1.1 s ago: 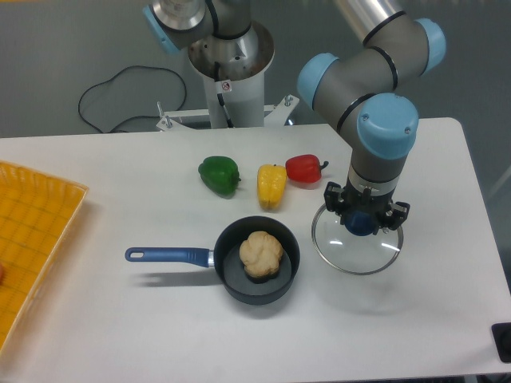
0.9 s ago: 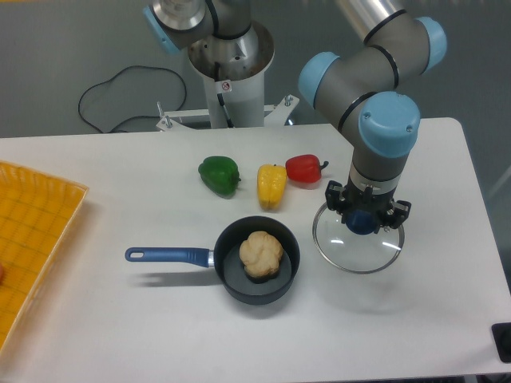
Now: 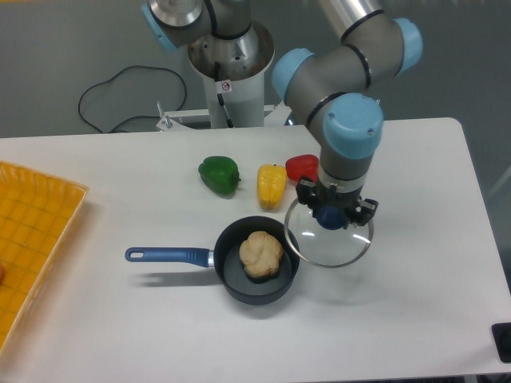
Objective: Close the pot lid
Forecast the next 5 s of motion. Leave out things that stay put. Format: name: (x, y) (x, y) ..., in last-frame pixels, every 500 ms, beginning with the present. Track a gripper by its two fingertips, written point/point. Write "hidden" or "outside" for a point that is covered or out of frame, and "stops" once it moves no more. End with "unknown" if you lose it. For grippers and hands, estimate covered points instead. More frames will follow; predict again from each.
glass lid with blue knob: (328, 231) (302, 233) (280, 239) (264, 243) (259, 246) (255, 249) (255, 252) (254, 254) (255, 256) stops
gripper: (340, 224)/(321, 217) (311, 225)/(292, 217) (290, 231)/(272, 223) (273, 235)/(255, 227) (268, 241)/(250, 234) (263, 243)/(246, 235) (264, 246)/(246, 238) (263, 247)/(245, 240) (263, 249)/(245, 242) (265, 253)/(247, 245) (269, 251)/(251, 243)

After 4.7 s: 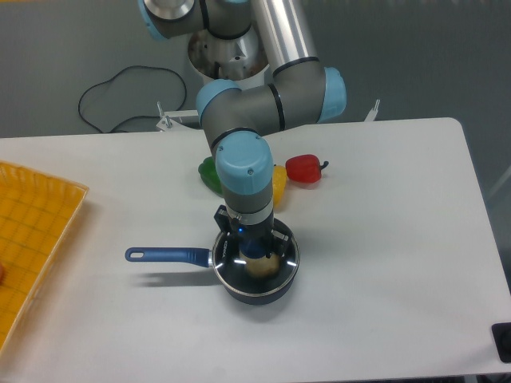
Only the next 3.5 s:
gripper: (265, 253)/(247, 245) (269, 251)/(251, 243) (269, 252)/(251, 244) (269, 253)/(251, 245) (272, 254)/(247, 244) (274, 254)/(245, 242) (281, 250)/(240, 234) (281, 231)/(239, 214)

